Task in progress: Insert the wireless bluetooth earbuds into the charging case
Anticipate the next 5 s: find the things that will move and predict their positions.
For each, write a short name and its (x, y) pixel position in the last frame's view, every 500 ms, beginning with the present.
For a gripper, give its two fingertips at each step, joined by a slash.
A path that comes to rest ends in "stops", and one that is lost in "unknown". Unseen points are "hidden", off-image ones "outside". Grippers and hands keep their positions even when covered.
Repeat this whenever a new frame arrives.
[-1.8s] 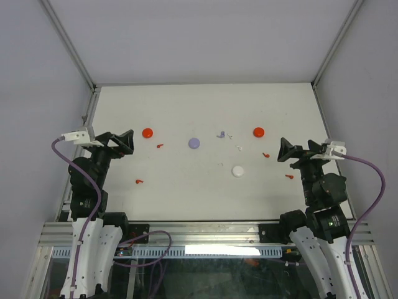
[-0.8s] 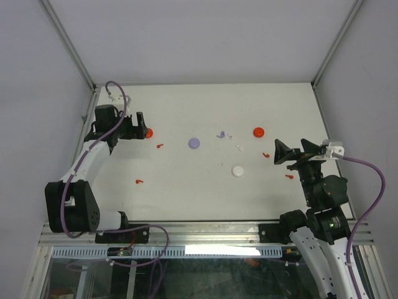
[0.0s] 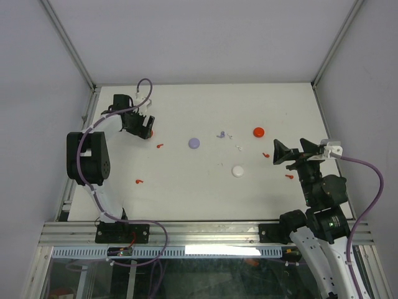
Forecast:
red charging case: (147, 133) hidden (148, 134) (151, 130) (171, 134) (188, 136) (197, 137) (203, 137) (205, 137) stops
robot's left gripper: (136, 130)/(151, 136) (144, 132)/(155, 139) (147, 133)/(154, 138) (147, 129)/(157, 129) (168, 136)/(177, 132) (185, 138)/(191, 131) (196, 140)/(202, 132) (200, 140)/(206, 132) (202, 140)/(209, 133) stops
robot's right gripper: (275, 139)/(300, 138) (274, 140)/(299, 138) (274, 140)/(299, 138) (268, 141)/(291, 139) (251, 140)/(271, 136) (226, 148)/(240, 140) (207, 148)/(219, 138) (205, 144)/(216, 135) (203, 137)/(213, 131) stops

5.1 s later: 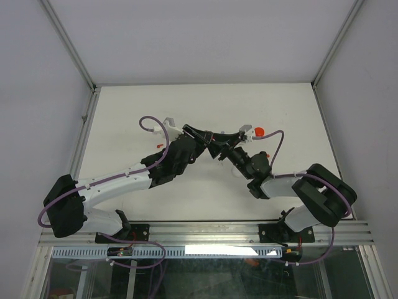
red charging case: (208, 137) (208, 137) (210, 136) (211, 139) (208, 146) (207, 151) (206, 153) stops
robot's left gripper: (204, 140)/(211, 133) (204, 140)/(210, 134) (193, 140)/(209, 131) (187, 127)/(205, 132) (199, 137)/(208, 151) (202, 144)/(206, 152) (204, 150)/(205, 152) (203, 151)/(203, 154) stops
robot's right gripper: (204, 137)/(211, 133) (204, 137)/(209, 135) (207, 138)/(209, 135) (212, 139)/(214, 136) (207, 148)/(208, 145) (206, 152)/(207, 148) (206, 155)/(206, 151) (204, 160)/(204, 151) (203, 161)/(203, 154) stops

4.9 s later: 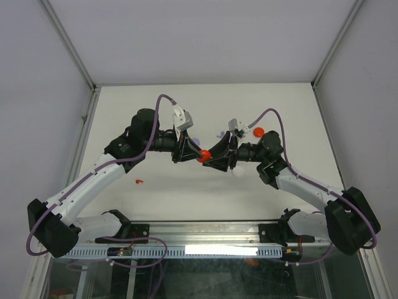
robot's left gripper: (202, 153)/(203, 156) (201, 152)/(202, 155) (201, 151)/(202, 154) (201, 151)/(202, 154) (202, 151)/(203, 154) (202, 152)/(203, 154) (202, 150)/(203, 157) (200, 149)/(203, 158) (200, 148)/(203, 155) (199, 144)/(203, 152) (181, 134)/(197, 144)

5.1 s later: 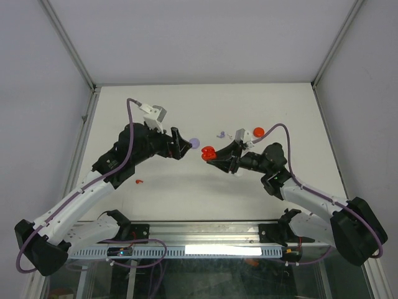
red charging case: (208, 154) (211, 154) (211, 155) (211, 158) (210, 159) (210, 159) (210, 159) (210, 158) (209, 156) (210, 149) (211, 144)
red earbud: (139, 181) (139, 181) (139, 181) (139, 181) (140, 181) (141, 181) (148, 178) (163, 166) (174, 153) (191, 147) (201, 146)
robot's left gripper: (173, 139)/(191, 144) (146, 168)/(165, 158) (131, 184)/(146, 171) (132, 183)/(142, 175) (135, 184)/(141, 178) (137, 183)/(141, 179) (145, 179)/(148, 177) (160, 166)/(163, 165) (171, 151)/(173, 150) (189, 143)/(191, 143) (202, 141)/(204, 143)
robot's right gripper: (207, 159)/(208, 155) (209, 160)/(211, 156) (209, 160)/(211, 157) (209, 164)/(211, 160) (209, 165)/(210, 161) (208, 164)/(210, 161) (208, 164)/(210, 160) (208, 163)/(210, 160) (207, 162)/(209, 158) (207, 154)/(209, 150) (208, 149)/(210, 145)

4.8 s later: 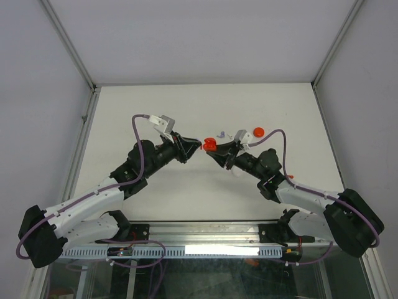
robot's left gripper: (198, 141)/(201, 142) (206, 140)/(208, 142) (207, 138)/(210, 139) (208, 138)/(210, 140) (207, 138)/(210, 139) (208, 138)/(211, 139) (208, 140)/(210, 142) (208, 142)/(211, 145) (204, 141)/(214, 147) (201, 138)/(210, 144) (206, 146)/(211, 150)

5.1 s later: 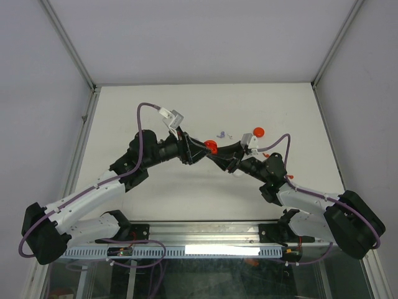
robot's left gripper: (206, 145)/(211, 150) (207, 145)/(213, 149) (209, 145)/(215, 150) (210, 146)/(215, 152) (211, 147)/(217, 156) (208, 143)/(215, 153) (193, 135)/(204, 143) (161, 142)/(176, 138) (150, 149)/(160, 143) (155, 147)/(161, 142) (156, 149)/(159, 146)

